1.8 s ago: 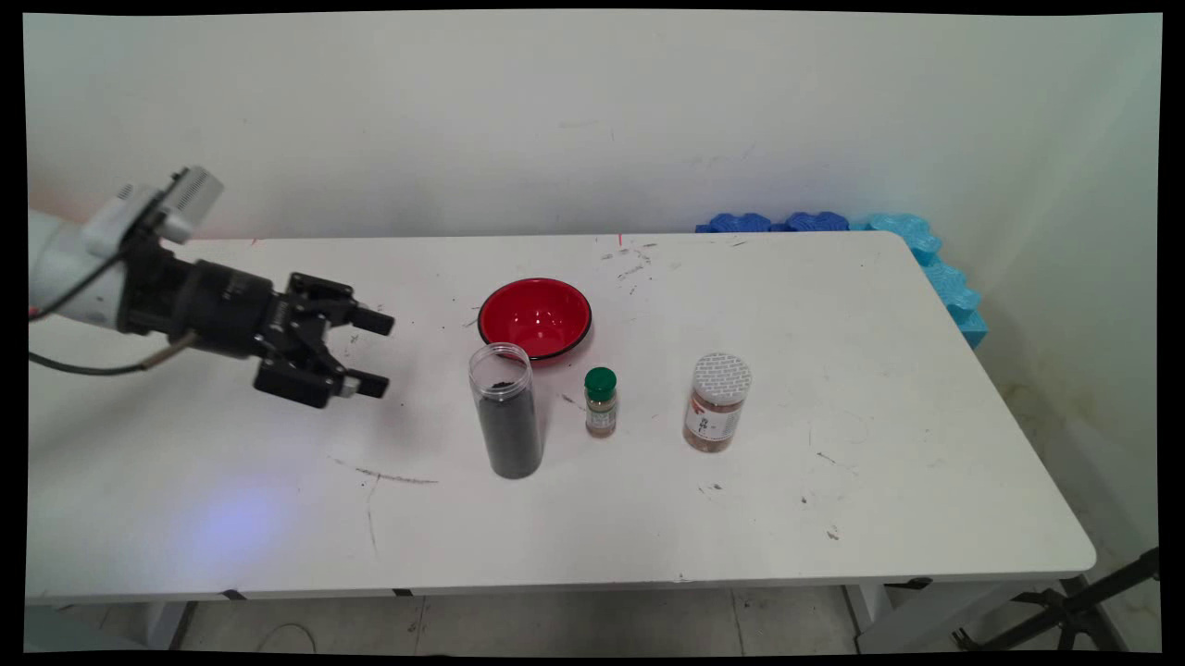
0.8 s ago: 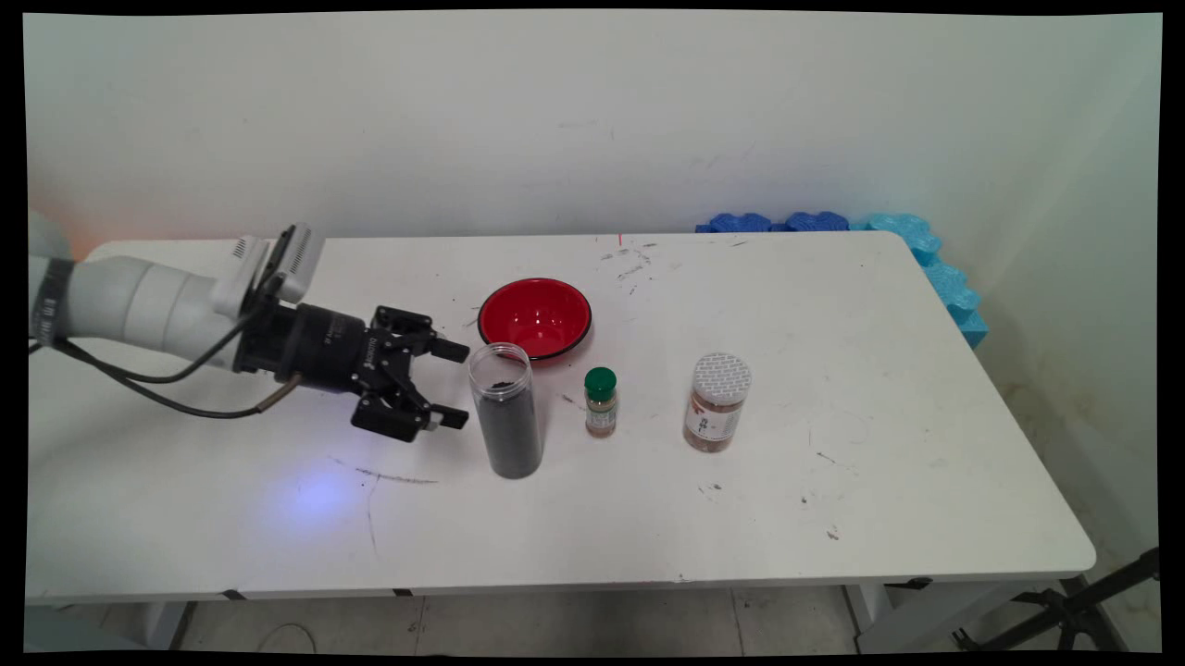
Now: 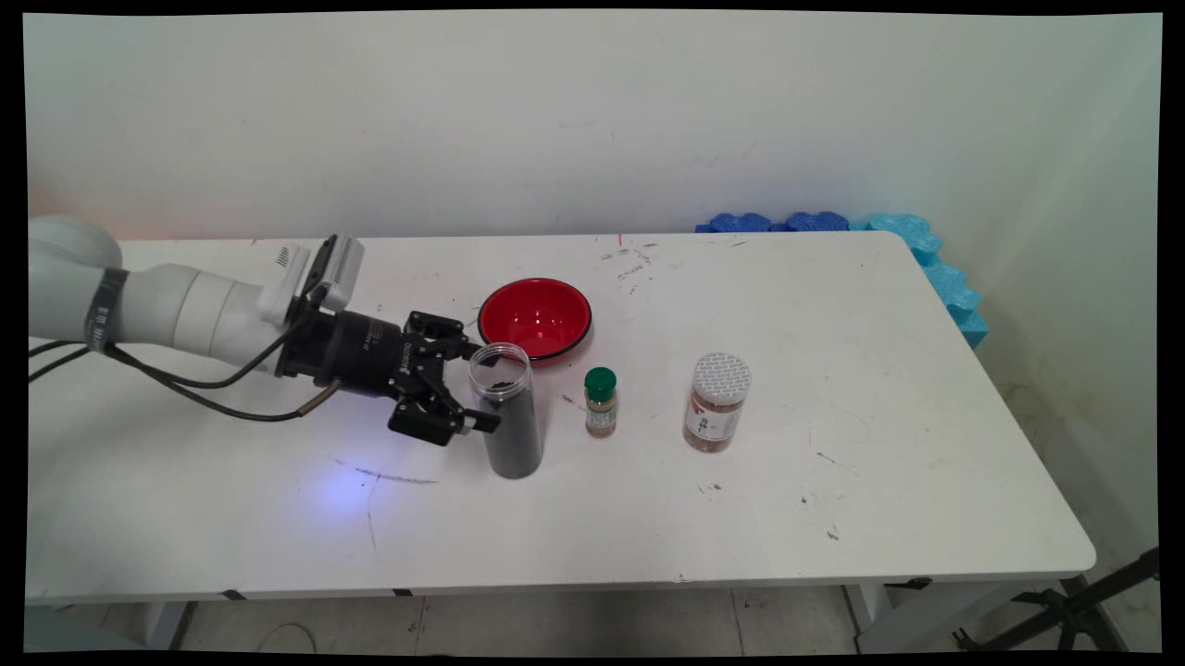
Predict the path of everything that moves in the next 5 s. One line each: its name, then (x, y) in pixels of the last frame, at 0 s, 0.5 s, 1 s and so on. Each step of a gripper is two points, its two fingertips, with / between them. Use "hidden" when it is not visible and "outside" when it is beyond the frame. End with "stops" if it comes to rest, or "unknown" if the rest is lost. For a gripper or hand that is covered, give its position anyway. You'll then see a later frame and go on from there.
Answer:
tall clear jar of black grains: (507, 411) (507, 412) (507, 414) (488, 410) (480, 389) (485, 361) (491, 333) (495, 322) (499, 311) (502, 303) (513, 302)
black two-finger gripper: (500, 359)/(498, 424) (506, 365)/(505, 421) (513, 372)/(511, 419) (499, 370)/(494, 412) (492, 347)/(485, 395) (498, 318)/(493, 360) (507, 290)/(506, 320) (508, 278)/(512, 294) (512, 272)/(519, 274) (507, 274)/(521, 260) (504, 279)/(528, 250)

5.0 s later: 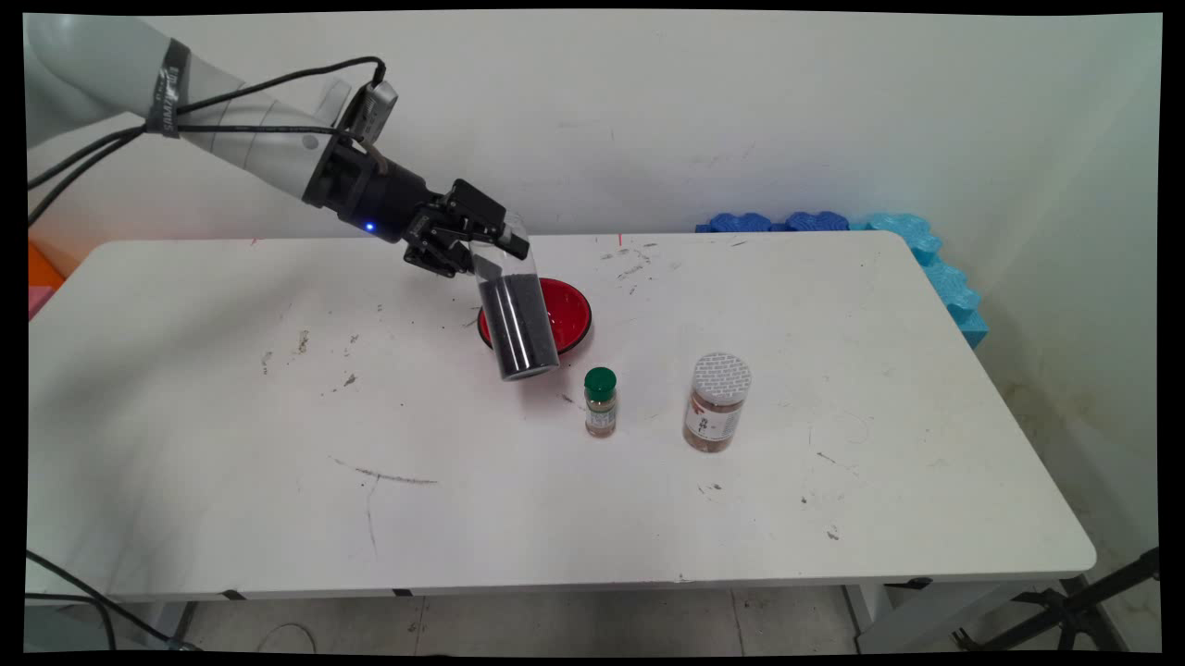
tall clear jar of black grains: (513, 302) (523, 302) (531, 300) (537, 296) (542, 290) (547, 283) (552, 276) (557, 268) (561, 262) (565, 256) (567, 252)
black two-finger gripper: (504, 279)/(528, 250) (504, 284)/(532, 247) (504, 288)/(536, 243) (507, 290)/(540, 240) (510, 290)/(543, 238) (515, 286)/(547, 233) (520, 283)/(550, 229) (526, 280)/(552, 224) (530, 277)/(554, 220) (535, 273)/(556, 216) (538, 272)/(557, 213)

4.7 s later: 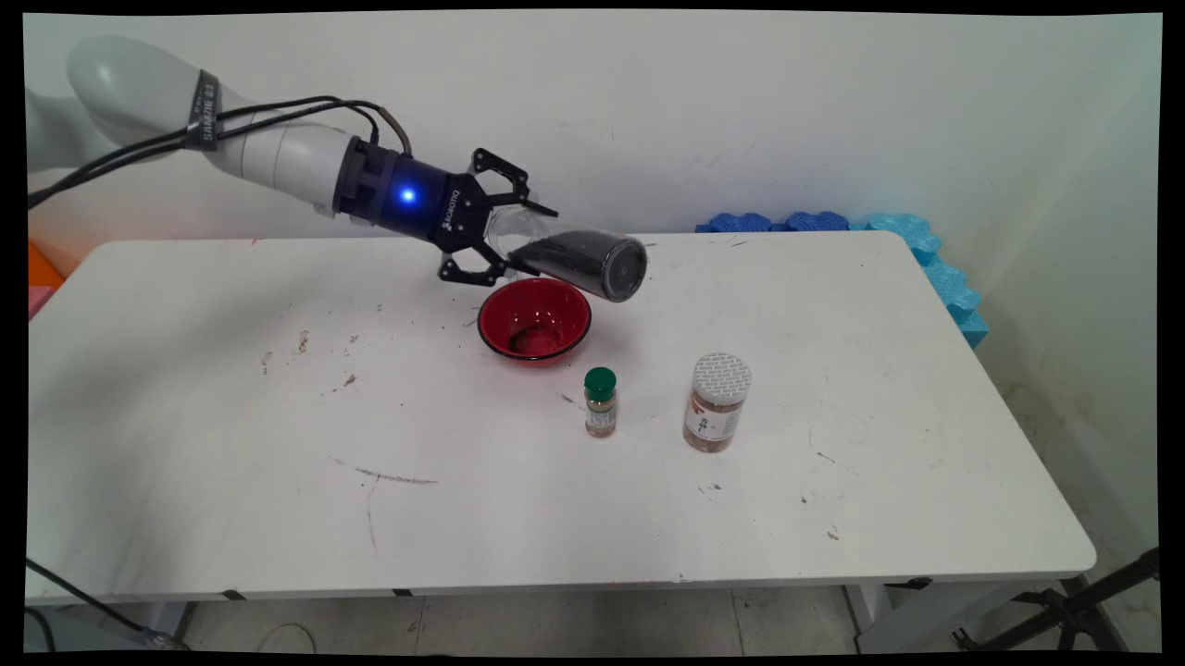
black two-finger gripper: (537, 272)/(557, 215) (540, 272)/(559, 213) (545, 273)/(563, 213) (552, 274)/(566, 213) (556, 274)/(569, 214) (557, 277)/(571, 217) (557, 279)/(574, 220) (552, 276)/(577, 222) (554, 265)/(581, 216) (561, 244)/(587, 201) (568, 213)/(587, 186)

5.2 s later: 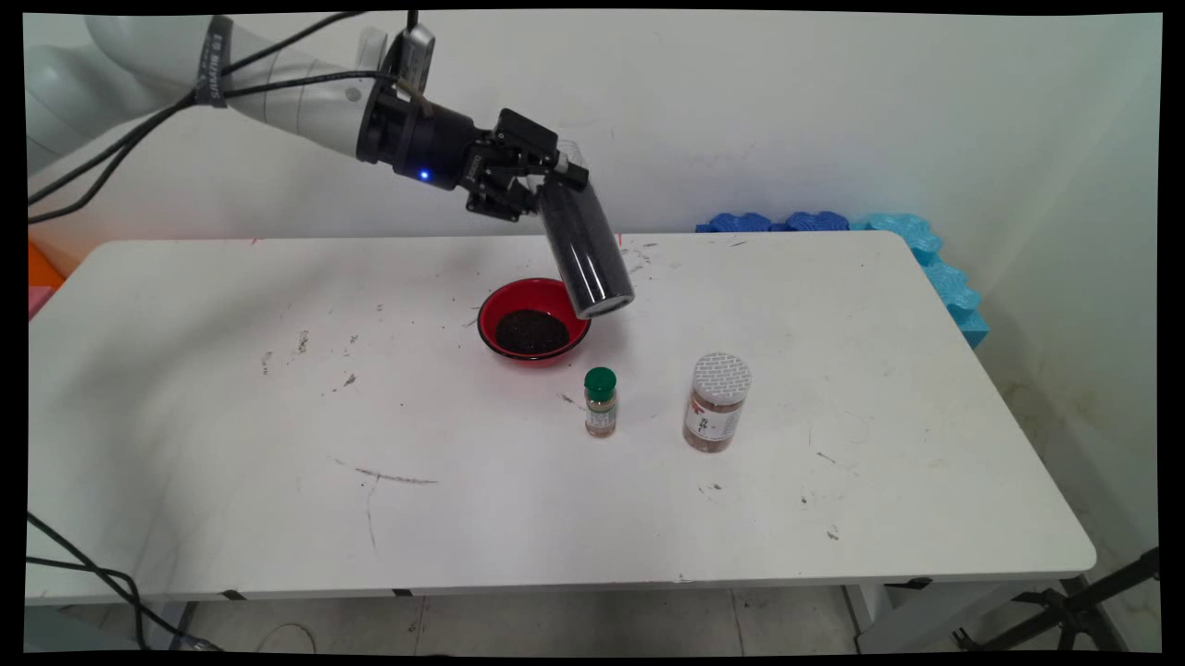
tall clear jar of black grains: (580, 228) (572, 226) (564, 225) (556, 225) (547, 229) (541, 229) (535, 228) (533, 224) (523, 267) (511, 313) (500, 359)
black two-finger gripper: (570, 200)/(587, 179) (568, 194)/(581, 183) (566, 188)/(575, 187) (564, 184)/(568, 194) (558, 187)/(557, 214) (556, 185)/(550, 222) (552, 181)/(544, 222) (547, 174)/(541, 215) (534, 219)/(529, 262) (522, 267)/(516, 313) (509, 314)/(504, 364)

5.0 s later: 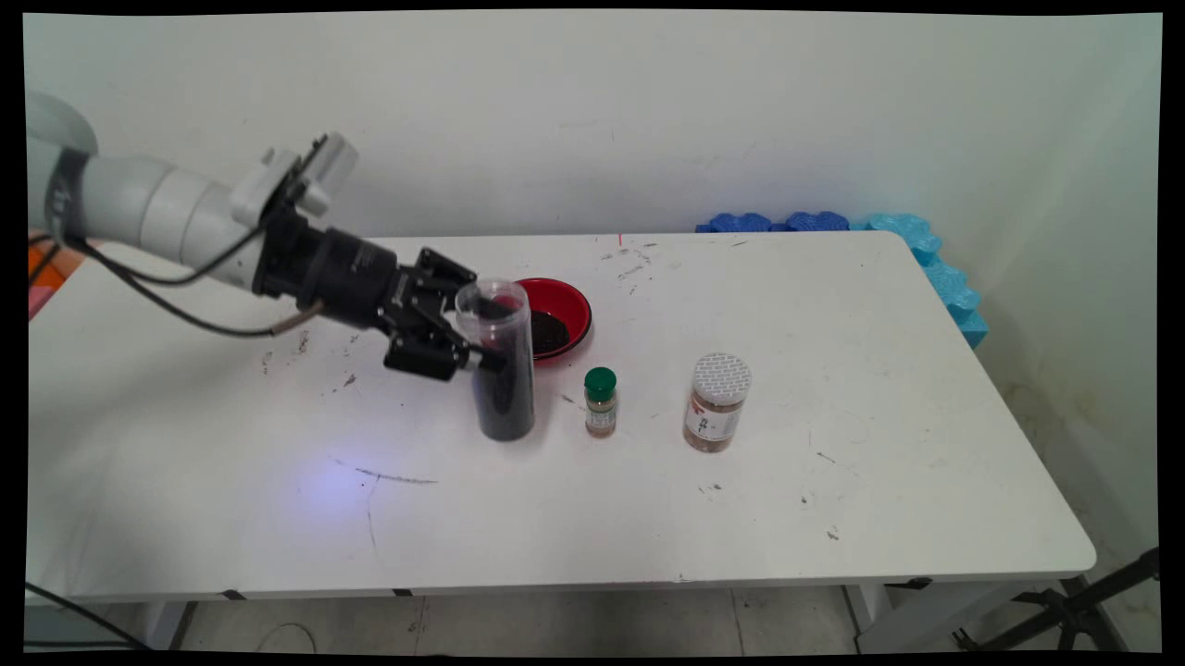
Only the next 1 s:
tall clear jar of black grains: (500, 359) (508, 391) (517, 424)
black two-finger gripper: (509, 314)/(504, 364) (519, 348)/(515, 398) (530, 381)/(526, 431)

